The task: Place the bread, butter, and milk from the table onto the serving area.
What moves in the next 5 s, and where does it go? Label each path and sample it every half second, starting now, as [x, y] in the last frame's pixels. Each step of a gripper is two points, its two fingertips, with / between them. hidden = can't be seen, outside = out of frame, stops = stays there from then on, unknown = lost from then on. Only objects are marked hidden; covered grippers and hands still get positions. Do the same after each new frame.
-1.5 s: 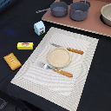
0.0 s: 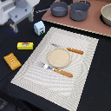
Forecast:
toy bread loaf: [12, 62] [12, 62] [12, 62] [12, 62] [12, 62] [13, 61] [15, 58] [24, 49] [37, 43] [48, 43] [57, 48]
gripper: [16, 28]/[30, 19] [5, 46]/[20, 37] [4, 55]/[18, 46] [4, 62]/[18, 53] [5, 64]/[18, 56] [7, 63]/[16, 57] [9, 60]/[17, 55] [17, 49]/[26, 44] [31, 43]/[38, 36] [42, 45]/[49, 38] [51, 50]/[57, 43]

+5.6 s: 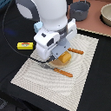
gripper: [57, 55]/[64, 50] [57, 57]/[64, 51] [56, 57]/[66, 49] [49, 48]/[60, 39] [38, 41]/[49, 32] [29, 37]/[37, 27] [30, 40]/[32, 29] [29, 46]/[31, 35] [27, 49]/[28, 38] [27, 49]/[27, 39] [27, 46]/[27, 42]

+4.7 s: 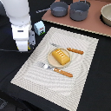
yellow butter box: [25, 46] [26, 42] [28, 38] [32, 39] [34, 41] [37, 44] [40, 47] [43, 57] [46, 70] hidden hidden
gripper: [27, 48]/[27, 40] [27, 46]/[27, 41] [29, 39]/[30, 35] [32, 40]/[33, 36] [34, 43]/[36, 39] [36, 45]/[38, 40] [38, 47]/[41, 42] [40, 59]/[43, 53] [43, 71]/[46, 65] [47, 76]/[49, 70] [46, 80]/[48, 74]

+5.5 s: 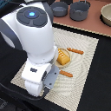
gripper: [44, 85]/[50, 72] [46, 82]/[56, 65] [45, 61]/[54, 46] [40, 47]/[48, 33] [35, 40]/[43, 27] [34, 36]/[40, 24] [32, 32]/[37, 22] [28, 30]/[36, 21] [28, 22]/[40, 15] [32, 15]/[46, 10] [33, 18]/[45, 14]

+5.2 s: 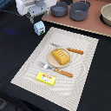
light blue milk carton: [40, 28] [40, 28] [40, 28] [40, 28] [40, 28] [43, 24] [51, 18] [59, 14] [66, 23] [70, 31] [70, 35]
gripper: [33, 20]/[46, 15] [34, 23]/[46, 18] [34, 25]/[46, 20] [33, 28]/[44, 23] [34, 28]/[43, 24] [38, 24]/[45, 21] [46, 14]/[54, 11] [55, 13]/[63, 9] [62, 22]/[70, 17] [66, 31]/[73, 26] [67, 34]/[74, 30]

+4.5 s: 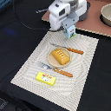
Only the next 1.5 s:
light blue milk carton: [70, 31] [70, 35] [74, 36] [74, 36]
gripper: [66, 31]/[73, 26] [67, 34]/[74, 30] [72, 28]/[82, 21] [75, 19]/[87, 11]

